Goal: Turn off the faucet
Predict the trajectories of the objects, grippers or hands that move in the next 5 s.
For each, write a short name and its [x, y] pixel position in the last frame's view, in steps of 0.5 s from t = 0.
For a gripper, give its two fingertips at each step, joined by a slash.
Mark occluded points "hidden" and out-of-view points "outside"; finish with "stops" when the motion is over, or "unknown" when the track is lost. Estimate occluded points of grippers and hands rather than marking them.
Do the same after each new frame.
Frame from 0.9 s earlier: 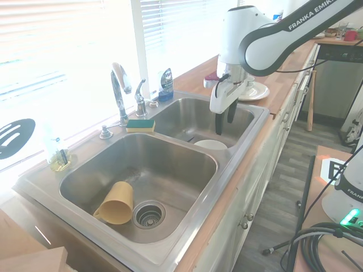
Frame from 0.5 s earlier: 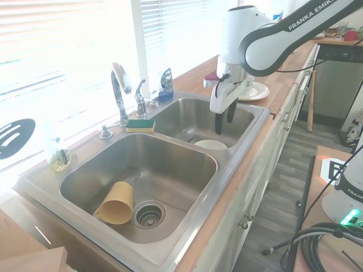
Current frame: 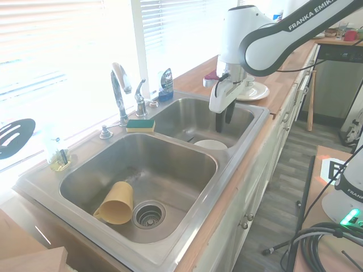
robot gripper: [219, 133]/[228, 124] [220, 129]/[226, 124] [210, 119]/[212, 118] [168, 94]/[169, 93] [137, 75]/[138, 75] [128, 73]/[130, 73] [131, 81]/[132, 81] [139, 87]/[140, 87] [144, 91]/[145, 90] [146, 92]/[147, 92] [148, 94]/[149, 93]

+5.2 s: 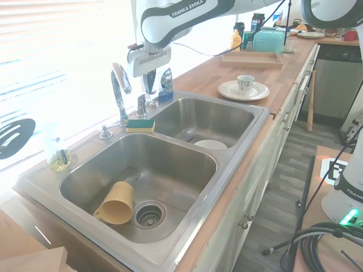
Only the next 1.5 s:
robot gripper: [149, 95]/[150, 94] [167, 103]/[169, 102] [193, 112]/[195, 112] [209, 119]/[211, 119]

